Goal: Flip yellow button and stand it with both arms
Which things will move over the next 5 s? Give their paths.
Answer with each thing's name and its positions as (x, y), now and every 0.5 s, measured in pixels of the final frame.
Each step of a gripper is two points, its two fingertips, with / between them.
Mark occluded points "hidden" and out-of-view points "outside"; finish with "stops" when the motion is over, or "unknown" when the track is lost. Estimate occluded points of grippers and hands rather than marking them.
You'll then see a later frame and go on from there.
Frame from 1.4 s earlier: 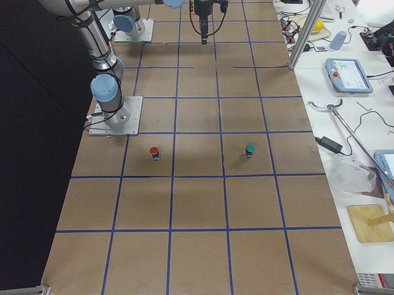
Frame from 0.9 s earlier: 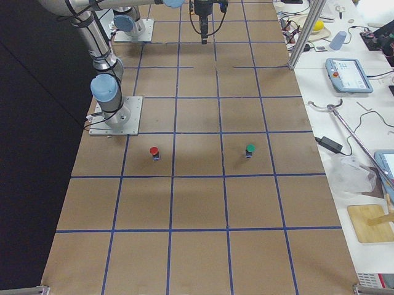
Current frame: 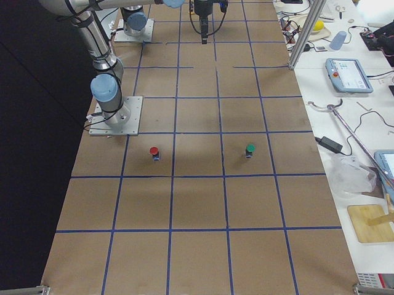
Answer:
robot's left gripper: outside outside/(196, 2) (199, 3)/(191, 7) (199, 6)/(189, 8) (199, 7)/(189, 8) (195, 9)/(190, 10) (195, 10)/(191, 11) (193, 10)/(189, 10) (192, 13)/(188, 13) (189, 15)/(186, 13) (187, 14)/(185, 10)

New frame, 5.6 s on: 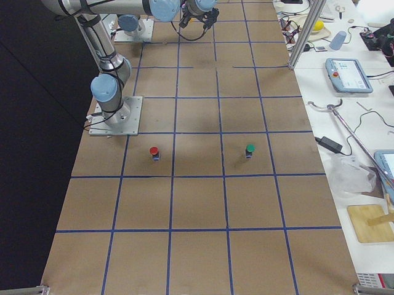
yellow push button: (192, 19) hidden hidden hidden hidden hidden hidden hidden hidden (189, 44) (192, 68)
robot's left gripper: (187, 20)/(186, 15) (189, 21)/(188, 15) (189, 20)/(189, 14) (186, 19)/(185, 12) (185, 18)/(185, 11) (185, 17)/(185, 11) (185, 17)/(185, 10) (185, 17)/(185, 9) (186, 18)/(185, 0) (190, 11)/outside (202, 3)/outside
robot's right gripper: (193, 4)/(183, 21) (197, 5)/(184, 20) (196, 15)/(182, 28) (200, 19)/(186, 31) (202, 13)/(188, 26) (199, 10)/(186, 22) (192, 11)/(186, 17) (191, 10)/(186, 16) (194, 13)/(188, 19) (195, 38)/(191, 45) (195, 68)/(195, 74)

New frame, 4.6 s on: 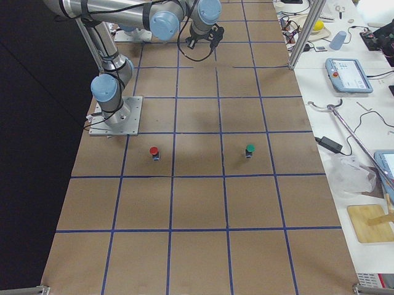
yellow push button: (189, 44) (193, 75) (196, 106) (199, 125) (200, 139) (202, 151) stops
robot's left gripper: (192, 10)/outside (203, 1)/outside (200, 1)/outside (200, 3)/outside outside outside/(208, 1) outside/(212, 2) outside outside stops
robot's right gripper: (194, 45)/(192, 51) (196, 74)/(197, 80) (199, 110)/(202, 115) (204, 139)/(209, 143) (203, 147)/(207, 152) (200, 145)/(208, 155) (201, 125)/(212, 138) (205, 89)/(216, 103) (207, 54)/(212, 68) (203, 36)/(204, 47) (204, 32)/(204, 42)

